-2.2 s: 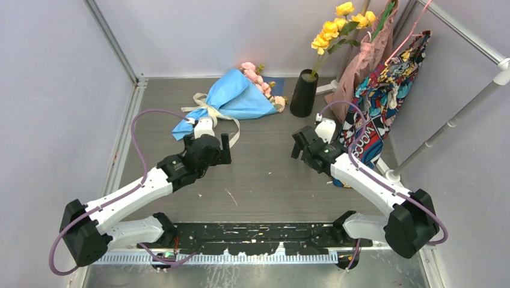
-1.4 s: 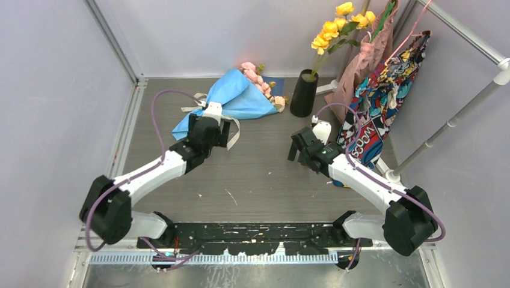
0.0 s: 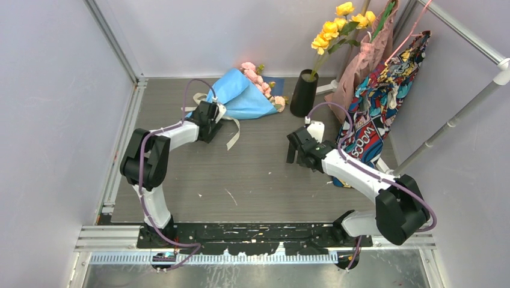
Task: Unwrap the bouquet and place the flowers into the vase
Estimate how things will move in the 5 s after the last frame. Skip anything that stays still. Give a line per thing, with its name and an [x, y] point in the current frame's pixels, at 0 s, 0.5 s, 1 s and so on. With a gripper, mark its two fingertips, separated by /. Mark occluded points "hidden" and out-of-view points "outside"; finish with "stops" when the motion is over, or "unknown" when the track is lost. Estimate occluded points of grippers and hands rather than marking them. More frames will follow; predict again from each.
pink flower bouquet in blue wrapping: [237, 99] [241, 102] [245, 104] [249, 122] [251, 132] [249, 132] [242, 129] [234, 127] [229, 126] stops
cream ribbon: [214, 117] [220, 123] [226, 129] [232, 145] [237, 156] [238, 159] [235, 158] [233, 154] stops
robot's left gripper: [191, 126]/[204, 136] [196, 131]/[197, 131] [211, 142]/[211, 142] [225, 170]/[225, 171] [238, 185]/[240, 186] [219, 173]/[243, 181] [219, 189]/[240, 197] [213, 186]/[235, 193] [208, 178]/[231, 182] [211, 159]/[235, 161] [213, 140]/[234, 135]
robot's right gripper: [295, 158]/[318, 162] [294, 158]/[317, 162] [291, 160]/[314, 163] [291, 158]/[314, 161] [292, 158]/[315, 161] [289, 151]/[310, 154] [277, 136]/[297, 138] [261, 128]/[281, 130] [266, 132]/[288, 133] [258, 150]/[278, 147] [263, 148]/[268, 147]

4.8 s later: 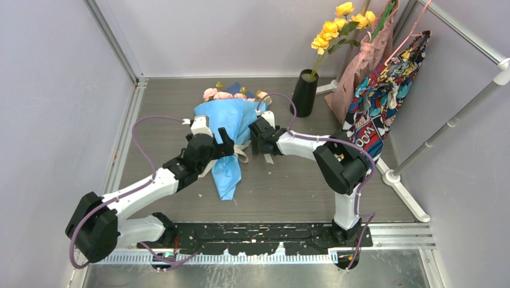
cream ribbon: [232, 152] [232, 153] [233, 153] [246, 149] [259, 147] [271, 147] [262, 153] [256, 157] stops
robot's left gripper: [211, 145]/[233, 141] [224, 135]/[243, 130] [223, 142]/[239, 134] [222, 143]/[239, 135] [222, 143]/[239, 135] [222, 143]/[239, 135] [221, 143]/[239, 135] [212, 141]/[234, 142] [194, 156]/[217, 161] [196, 155]/[215, 160] [198, 155]/[216, 161]
robot's right gripper: [259, 149]/[274, 147] [267, 150]/[267, 150] [273, 148]/[273, 148] [316, 133]/[316, 133] [344, 133]/[344, 133] [375, 135]/[375, 135] [346, 132]/[346, 132] [303, 137]/[314, 140] [291, 138]/[302, 140] stops

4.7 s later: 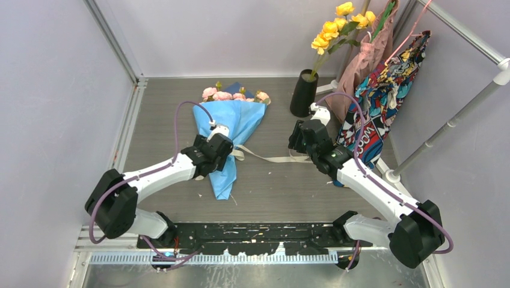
robot's left gripper: [197, 154]/[216, 160] [199, 156]/[216, 162] [201, 158]/[216, 163] [207, 161]/[210, 162] [205, 159]/[214, 163] [205, 161]/[217, 166] [209, 160]/[211, 160] [209, 154]/[209, 154] [195, 149]/[215, 155] [194, 156]/[211, 161] [189, 161]/[205, 166]

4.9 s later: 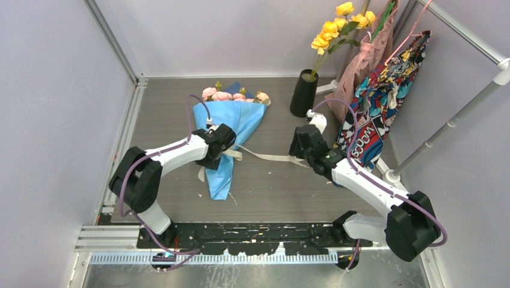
cream ribbon: [253, 157] [252, 157] [252, 157] [252, 157] [252, 157] [252, 157] [251, 156] [249, 155] [245, 154] [239, 154] [243, 157]
robot's left gripper: [189, 160]/[206, 165] [192, 164]/[204, 168] [190, 161]/[203, 165] [188, 163]/[201, 167] [190, 166]/[200, 170] [199, 169]/[199, 170] [194, 160]/[195, 160] [187, 154]/[187, 154] [175, 152]/[176, 151] [140, 132]/[140, 132] [146, 137]/[173, 129]
robot's right gripper: [292, 146]/[302, 148] [292, 146]/[302, 148] [292, 148]/[302, 150] [291, 149]/[301, 151] [291, 149]/[301, 151] [291, 150]/[301, 152] [289, 151]/[299, 153] [263, 143]/[274, 143] [227, 138]/[237, 137] [227, 142]/[237, 141] [230, 142]/[240, 140]

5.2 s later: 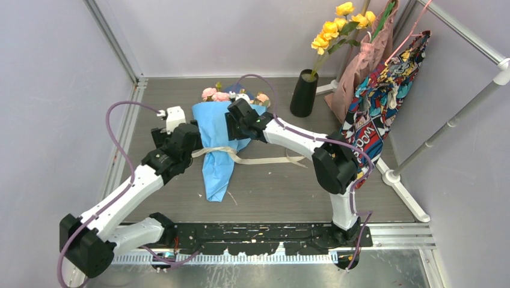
cream ribbon: [245, 158] [245, 158] [245, 158] [245, 158] [245, 158] [244, 157] [240, 151] [243, 142] [269, 133] [262, 154] [253, 163]
robot's left gripper: [167, 141]/[193, 136] [189, 137]/[212, 132] [198, 139]/[218, 132] [203, 139]/[222, 130] [203, 143]/[222, 134] [203, 146]/[221, 137] [204, 141]/[222, 131] [204, 141]/[221, 131] [204, 141]/[221, 132] [202, 143]/[220, 135] [201, 145]/[219, 136]
robot's right gripper: [230, 136]/[240, 134] [223, 147]/[234, 143] [223, 152]/[234, 147] [224, 148]/[232, 144] [225, 147]/[229, 145] [228, 145]/[228, 145] [231, 137]/[231, 137] [252, 116]/[252, 116] [330, 77]/[330, 77] [279, 128]/[279, 128] [245, 162]/[261, 155]

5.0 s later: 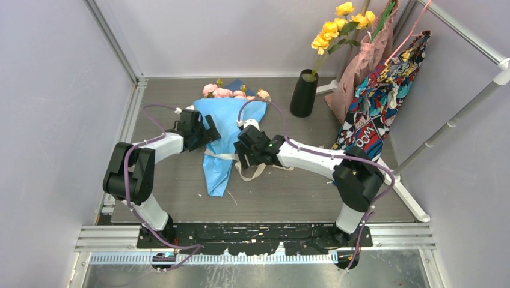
cream ribbon: [252, 163] [252, 164] [252, 160] [249, 155] [249, 154] [249, 154] [257, 153] [270, 151] [284, 150] [285, 154] [280, 159]
robot's right gripper: [245, 162]/[261, 156] [233, 161]/[248, 154] [250, 149]/[250, 149] [267, 119]/[270, 118] [253, 145]/[272, 141] [246, 154]/[264, 149] [259, 151]/[259, 151] [309, 111]/[309, 111] [331, 101]/[331, 101] [293, 137]/[293, 137] [282, 153]/[284, 153]

